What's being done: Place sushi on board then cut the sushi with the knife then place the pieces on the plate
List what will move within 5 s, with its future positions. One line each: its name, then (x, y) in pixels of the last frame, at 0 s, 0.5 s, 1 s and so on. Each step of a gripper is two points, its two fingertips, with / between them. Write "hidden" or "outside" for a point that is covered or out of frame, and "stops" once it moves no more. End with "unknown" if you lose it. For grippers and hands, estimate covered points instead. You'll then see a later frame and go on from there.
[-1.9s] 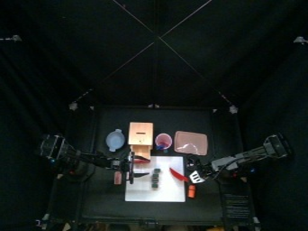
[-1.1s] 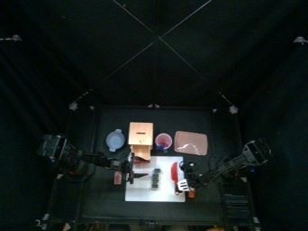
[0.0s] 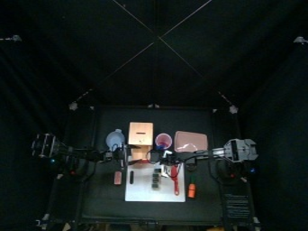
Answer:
dark green sushi piece: (157, 171) (157, 171) (173, 157) (183, 148) hidden (182, 140) stops
dark green sushi piece: (155, 176) (155, 176) (155, 176) (155, 176) (155, 176) (155, 176) (155, 176) (156, 176) (168, 166) hidden (189, 141)
left gripper: (141, 148)/(141, 160) (136, 144)/(138, 156) stops
right gripper: (162, 175)/(160, 169) (158, 174)/(156, 169) (174, 160)/(172, 155) (181, 148)/(181, 142) (179, 142)/(182, 136) (165, 176)/(163, 169) (158, 182)/(155, 175) (157, 181)/(155, 175) (168, 171)/(166, 165) (181, 152)/(182, 146) (186, 147)/(186, 142)

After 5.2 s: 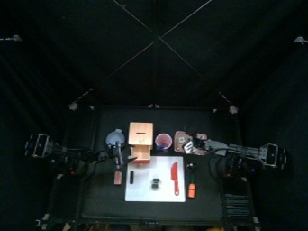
dark green sushi piece: (156, 181) (156, 181) (157, 180) (158, 179) (164, 173) (191, 149) hidden (195, 142) stops
dark green sushi piece: (154, 186) (154, 186) (154, 186) (154, 186) (154, 186) (154, 186) (154, 186) (154, 186) (154, 186) (155, 186) (164, 178)
right gripper: (185, 150)/(184, 144) (163, 180)/(159, 174) (161, 181)/(158, 175) (160, 182)/(157, 176) (165, 177)/(162, 172) (190, 154)/(189, 148) (195, 146)/(196, 140) (183, 159)/(184, 152) (164, 183)/(162, 177) (158, 189)/(156, 183) (166, 183)/(164, 177)

